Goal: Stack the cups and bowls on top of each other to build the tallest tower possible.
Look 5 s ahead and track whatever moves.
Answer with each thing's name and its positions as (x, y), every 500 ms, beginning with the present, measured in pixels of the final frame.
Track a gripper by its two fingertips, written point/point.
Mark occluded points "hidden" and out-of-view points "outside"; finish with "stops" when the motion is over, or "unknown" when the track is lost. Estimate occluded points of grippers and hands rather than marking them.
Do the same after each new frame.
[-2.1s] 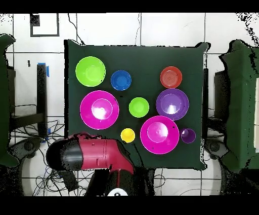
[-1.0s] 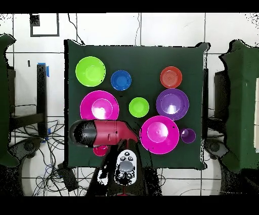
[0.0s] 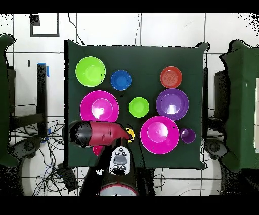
gripper: (90, 131)/(98, 132) (85, 139)/(93, 140) (86, 147)/(93, 148) (90, 145)/(98, 146) (95, 150)/(102, 151) (100, 151)/(100, 151) (102, 151)/(102, 151) (102, 153)/(102, 153) (101, 136)/(101, 136) (98, 125)/(98, 125) (97, 115)/(97, 115)

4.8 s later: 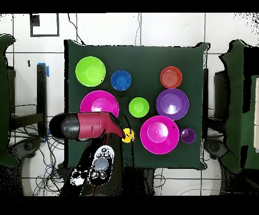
gripper: (97, 122)/(97, 122) (97, 111)/(97, 111) (98, 108)/(98, 108) (96, 107)/(96, 107) (92, 107)/(96, 108) (89, 111)/(97, 112) (91, 123)/(98, 124) (89, 121)/(97, 122) (91, 118)/(99, 120) (113, 110)/(121, 112) (132, 105)/(140, 107)

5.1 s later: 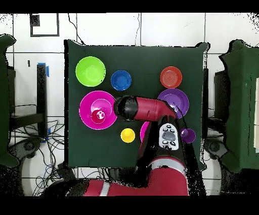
small red cup: (98, 116) (98, 116) (94, 117) (92, 113) (90, 111) (90, 111) (90, 111) (90, 111) hidden hidden hidden
large magenta bowl: (98, 110) (98, 110) (95, 110) (95, 107) (94, 105) (94, 105) (94, 105) (94, 105) (94, 105) hidden (94, 105)
small green bowl: hidden hidden hidden hidden hidden (139, 104) (141, 104) (139, 109) (131, 115) (121, 112) (110, 110)
gripper: (132, 105)/(140, 107) (124, 107)/(131, 109) (118, 113)/(124, 115) (119, 116)/(126, 117) (124, 109)/(128, 109) (130, 105)/(130, 105) (132, 104)/(132, 104) (130, 111)/(130, 111) (119, 119)/(119, 119) (108, 111)/(108, 111) (96, 109)/(96, 109)

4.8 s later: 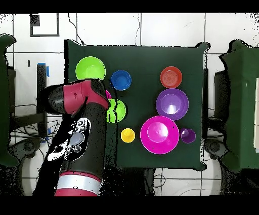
small green bowl: (114, 111) (103, 108) (96, 105) (95, 102) (90, 110) (85, 113) (84, 113) (85, 112) (87, 111) (88, 111) (89, 112)
gripper: (99, 110)/(99, 110) (88, 106)/(88, 106) (84, 102)/(84, 102) (83, 101)/(83, 101) (79, 109)/(79, 109) (74, 110)/(74, 110) (75, 110)/(75, 110) (75, 108)/(75, 108) (77, 108)/(77, 108) (79, 109)/(79, 109) (77, 109)/(83, 111)

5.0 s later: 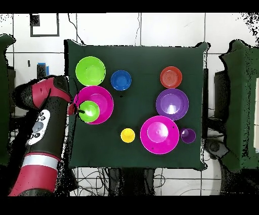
gripper: (77, 109)/(83, 111) (78, 109)/(83, 111) (76, 111)/(82, 113) (77, 104)/(83, 108) (108, 99)/(116, 103) (142, 104)/(150, 108) (140, 121)/(147, 125) (125, 130)/(132, 134) (121, 129)/(129, 131) (116, 128)/(123, 130) (116, 132)/(118, 132)

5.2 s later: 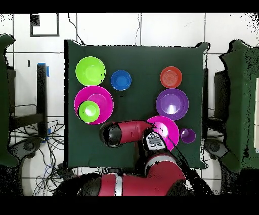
gripper: (116, 131)/(118, 132) (119, 135)/(119, 135) (115, 134)/(115, 134) (111, 123)/(111, 123) (101, 118)/(101, 118) (90, 108)/(90, 108) (84, 108)/(84, 108) (84, 107)/(84, 107) (82, 106)/(82, 106) (81, 105)/(81, 105) (83, 105)/(83, 105)

